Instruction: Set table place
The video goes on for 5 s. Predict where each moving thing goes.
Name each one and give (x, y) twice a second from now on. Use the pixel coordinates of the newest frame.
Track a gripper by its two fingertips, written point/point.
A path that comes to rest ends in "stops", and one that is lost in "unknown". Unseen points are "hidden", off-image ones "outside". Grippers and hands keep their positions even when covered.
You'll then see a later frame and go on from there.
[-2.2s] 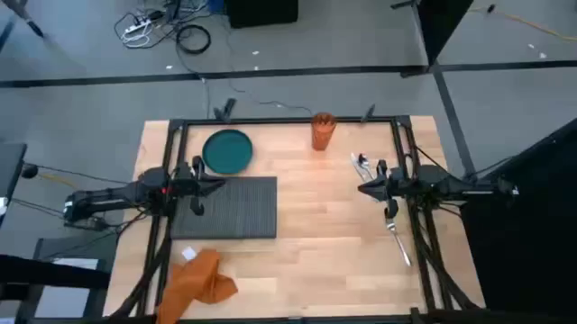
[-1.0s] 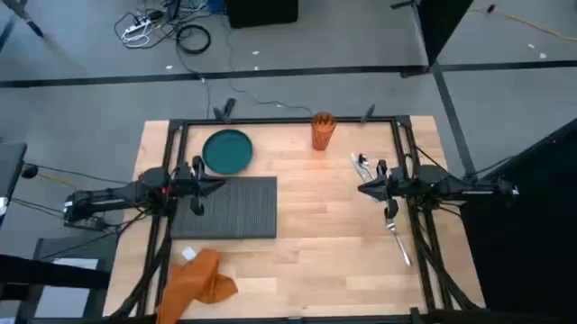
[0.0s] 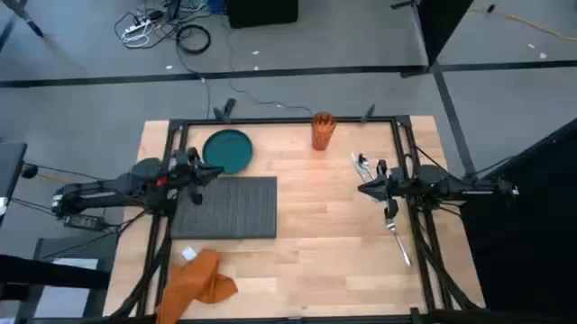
gray striped placemat: (225, 208) (225, 208) (251, 218) (270, 228) (264, 234) (257, 240) (253, 244) (253, 243) (261, 240) (275, 234) (283, 224)
left gripper: (224, 167)/(224, 169) (233, 187)/(233, 190) (264, 207)/(264, 210) (287, 225)/(286, 228) (277, 234)/(275, 237) (266, 244)/(264, 246) (259, 249)/(257, 251) (258, 247)/(256, 250) (259, 244)/(257, 247) (266, 237)/(265, 241) (279, 227)/(278, 230)
right gripper: (358, 187)/(358, 189) (358, 185)/(358, 187) (347, 190)/(347, 192) (338, 195)/(338, 197) (333, 196)/(333, 198) (328, 197)/(328, 200) (319, 209)/(319, 211) (307, 226)/(307, 229) (307, 227)/(307, 230) (318, 225)/(318, 228) (321, 222)/(321, 225)

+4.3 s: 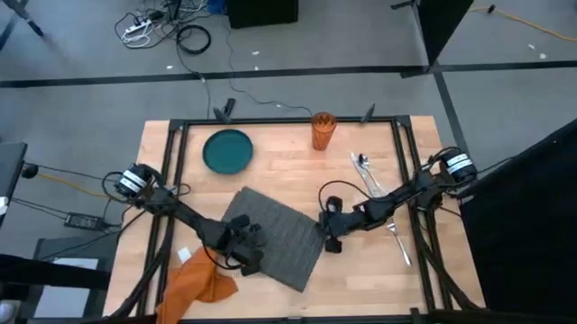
gray striped placemat: (271, 238) (279, 228) (288, 219) (285, 218) (283, 218) (280, 218) (280, 218) (278, 217) (281, 216) (286, 216) (290, 219)
left gripper: (261, 241)/(260, 245) (274, 231)/(273, 234) (287, 221)/(286, 224) (292, 220)/(291, 224) (296, 220)/(296, 223) (301, 220)/(301, 222) (292, 220)/(292, 222) (266, 221)/(266, 224) (246, 221)/(246, 225) (241, 223)/(241, 226) (249, 235)/(249, 238)
right gripper: (316, 226)/(316, 229) (320, 223)/(320, 226) (323, 221)/(323, 223) (319, 219)/(319, 222) (314, 218)/(314, 220) (310, 216)/(310, 219) (313, 217)/(313, 219) (322, 217)/(322, 220) (333, 217)/(333, 219) (340, 218)/(340, 220) (339, 225)/(339, 228)

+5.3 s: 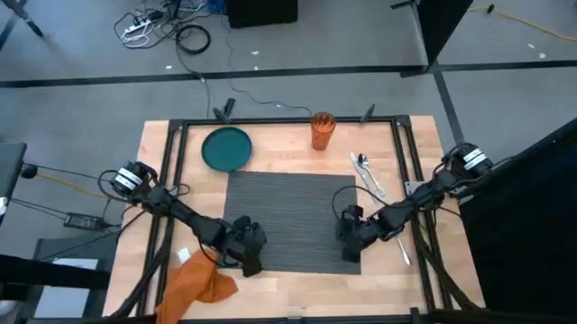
orange cloth napkin: (193, 285) (193, 285) (193, 285) (193, 285) (193, 285) (193, 285) (195, 283) (198, 281) (234, 241) (263, 206) (266, 192)
left gripper: (252, 241)/(252, 245) (252, 234)/(251, 238) (250, 234)/(249, 238) (268, 238)/(266, 242) (247, 262)/(239, 276) (225, 278)/(214, 298) (222, 274)/(215, 287) (225, 265)/(222, 269) (251, 208)/(250, 212) (273, 159)/(273, 163) (276, 149)/(276, 153)
right gripper: (339, 230)/(339, 233) (341, 222)/(341, 225) (339, 221)/(339, 224) (339, 224)/(340, 228) (340, 226)/(342, 240) (344, 229)/(345, 249) (341, 231)/(343, 249) (336, 231)/(338, 246) (325, 215)/(326, 231) (312, 202)/(311, 219) (293, 201)/(290, 216)

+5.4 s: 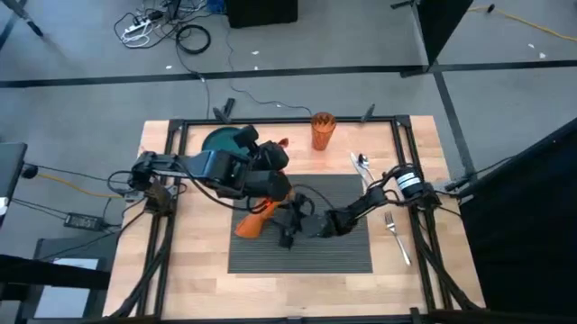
orange cloth napkin: (266, 192) (265, 191) (265, 190) (262, 189) (262, 189) (262, 190) (262, 190) (266, 190) (285, 185) (312, 169) (317, 163)
left gripper: (278, 148)/(278, 152) (278, 148)/(278, 152) (278, 149)/(278, 153) (261, 145)/(261, 148) (264, 148)/(264, 151) (267, 150)/(267, 154) (269, 152)/(269, 156) (269, 151)/(269, 155) (272, 146)/(272, 150) (277, 140)/(277, 144) (273, 138)/(273, 141)
right gripper: (273, 202)/(269, 218) (262, 200)/(258, 214) (260, 204)/(259, 210) (286, 209)/(288, 218) (278, 208)/(279, 217) (271, 207)/(270, 216) (267, 207)/(266, 214) (281, 205)/(281, 209) (323, 187)/(323, 190) (363, 156)/(363, 159) (374, 141)/(374, 144)

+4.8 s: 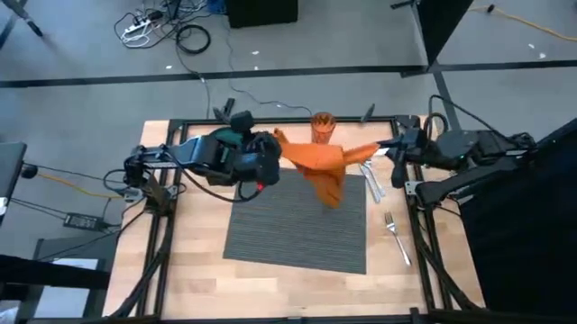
orange cloth napkin: (322, 163) (310, 163) (316, 157) (310, 148) (307, 139) (303, 161) (304, 199) (306, 222) (306, 231) stops
left gripper: (276, 140)/(276, 144) (269, 134)/(269, 138) (264, 123)/(264, 127) (261, 114)/(261, 118) (261, 100)/(261, 103) (258, 150)/(258, 154) (258, 213)/(257, 216) (256, 252)/(255, 256) (244, 265)/(242, 269) (257, 248)/(250, 267) (256, 226)/(252, 242)
right gripper: (377, 142)/(377, 145) (370, 140)/(370, 143) (386, 126)/(386, 129) (379, 121)/(379, 123) (380, 106)/(380, 109) (366, 156)/(366, 158) (355, 221)/(355, 224) (349, 273)/(349, 275) (357, 289)/(358, 293) (357, 270)/(361, 286) (342, 240)/(346, 255)

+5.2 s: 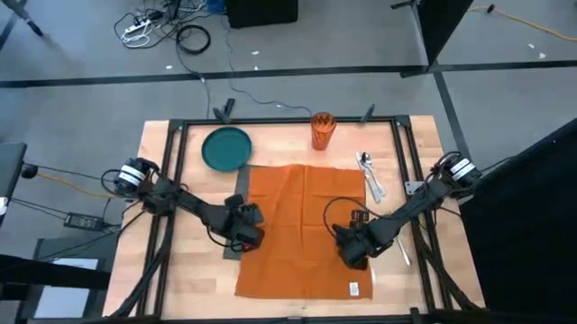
left gripper: (256, 217)/(252, 232) (252, 225)/(251, 232) (257, 228)/(255, 235) (254, 228)/(252, 235) (251, 228)/(249, 235) (251, 229)/(249, 236) (251, 228)/(249, 235) stops
right gripper: (336, 229)/(340, 242) (343, 231)/(345, 239) (345, 228)/(346, 235) (345, 228)/(347, 234) (348, 228)/(350, 235) (349, 228)/(351, 234) (351, 227)/(353, 233) (355, 224)/(357, 230) stops

